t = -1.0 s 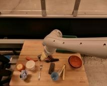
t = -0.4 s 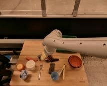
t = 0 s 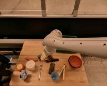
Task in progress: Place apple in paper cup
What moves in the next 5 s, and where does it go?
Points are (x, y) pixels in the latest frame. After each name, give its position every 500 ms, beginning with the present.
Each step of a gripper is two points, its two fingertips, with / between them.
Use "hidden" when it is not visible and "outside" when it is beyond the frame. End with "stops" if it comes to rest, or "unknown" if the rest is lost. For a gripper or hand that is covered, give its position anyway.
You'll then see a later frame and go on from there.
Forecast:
robot's right gripper: (44, 59)/(54, 52) (44, 59)/(54, 52) (42, 58)/(52, 51) (29, 56)/(38, 47) (22, 59)/(30, 49) (23, 60)/(32, 51) (21, 66)/(30, 57) (17, 67)/(25, 58) (16, 67)/(25, 58) (15, 71)/(24, 61) (15, 73)/(24, 63)

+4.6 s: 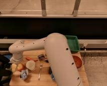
red-yellow apple: (21, 67) (21, 67) (21, 67) (20, 67) (20, 66) (21, 60) (25, 57) (27, 56) (28, 59) (30, 62) (30, 62)
robot's right gripper: (15, 71)/(23, 62) (16, 73)/(24, 63) (17, 73)/(24, 65) (19, 71)/(22, 67) (20, 67)/(20, 66) (22, 60)/(23, 60) (27, 58)/(27, 58) (28, 56)/(29, 56) (30, 60)/(30, 60) (29, 63)/(33, 61) (26, 65)/(36, 59)

